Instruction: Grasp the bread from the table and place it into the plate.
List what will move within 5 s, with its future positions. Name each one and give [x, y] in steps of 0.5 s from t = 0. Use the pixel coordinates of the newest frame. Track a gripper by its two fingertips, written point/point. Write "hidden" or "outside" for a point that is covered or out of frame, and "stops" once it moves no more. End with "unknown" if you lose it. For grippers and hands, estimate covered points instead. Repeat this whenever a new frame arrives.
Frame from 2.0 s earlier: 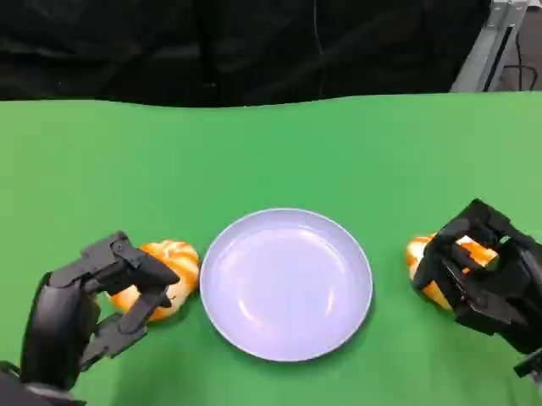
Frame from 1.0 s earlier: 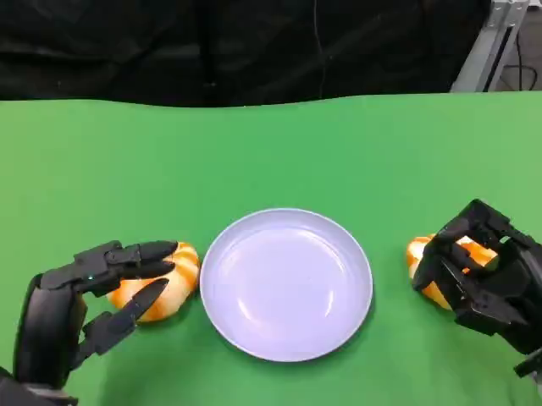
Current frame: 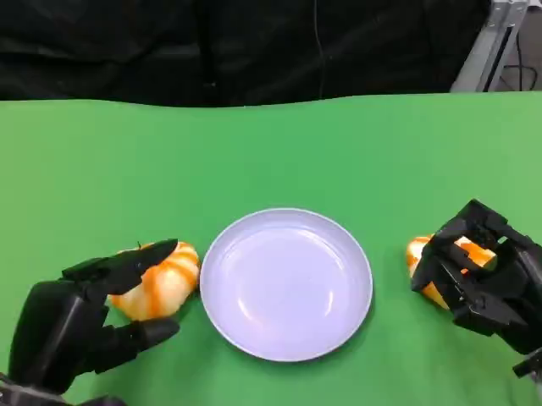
orange-striped bread bun: [154, 281] [154, 281] [154, 281] [154, 281] [154, 280] [153, 277] [151, 275] [149, 271] [151, 262] [162, 245] [188, 230]
left gripper: [179, 327]/[177, 242] [180, 324]/[180, 238] [182, 322]/[184, 233] [180, 325]/[182, 241] [173, 323]/[178, 247] [161, 317]/[179, 247] [157, 311]/[176, 252] [157, 307]/[173, 257] [159, 298]/[174, 248] [170, 286]/[185, 234] [193, 277]/[211, 225]

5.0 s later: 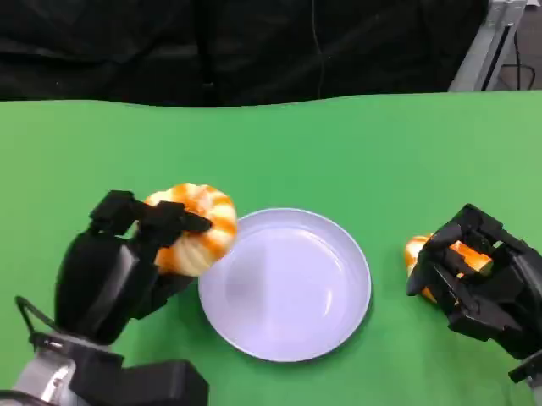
orange-striped bread bun: [188, 230] [223, 228] [271, 226] [287, 246] [292, 268] [283, 277] [272, 291] stops
left gripper: [193, 277]/[211, 225] [224, 277]/[247, 226] [267, 273]/[294, 223] [280, 292]/[307, 242] [285, 309]/[313, 261] [283, 313]/[309, 256] [284, 318]/[306, 249] [287, 319]/[299, 223] [269, 288]/[269, 182] [235, 283]/[229, 183] [212, 291]/[204, 193]
right gripper: [425, 262]/[410, 294] [424, 262]/[409, 294] [423, 261]/[407, 292] [421, 256]/[406, 287] [420, 255]/[403, 286] [419, 255]/[401, 286] [418, 254]/[400, 286] [418, 254]/[400, 286] [418, 255]/[400, 288] [418, 256]/[400, 288] [421, 259]/[403, 291]

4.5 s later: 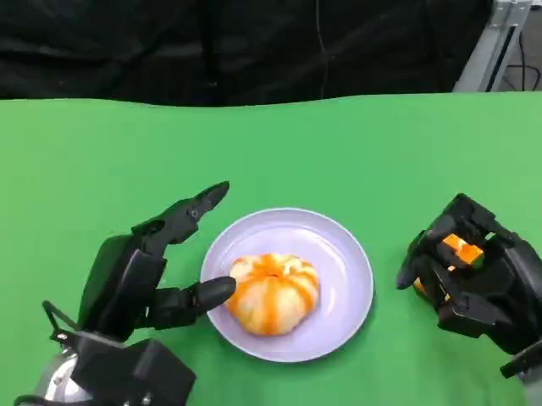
left gripper: [235, 283]/[229, 183] [212, 291]/[204, 193] [188, 300]/[179, 204] [185, 297]/[174, 212] [182, 295]/[169, 220] [179, 294]/[166, 224] [179, 293]/[166, 225] [179, 292]/[167, 226] [179, 292]/[167, 227] [179, 292]/[167, 227] [163, 282]/[174, 263]

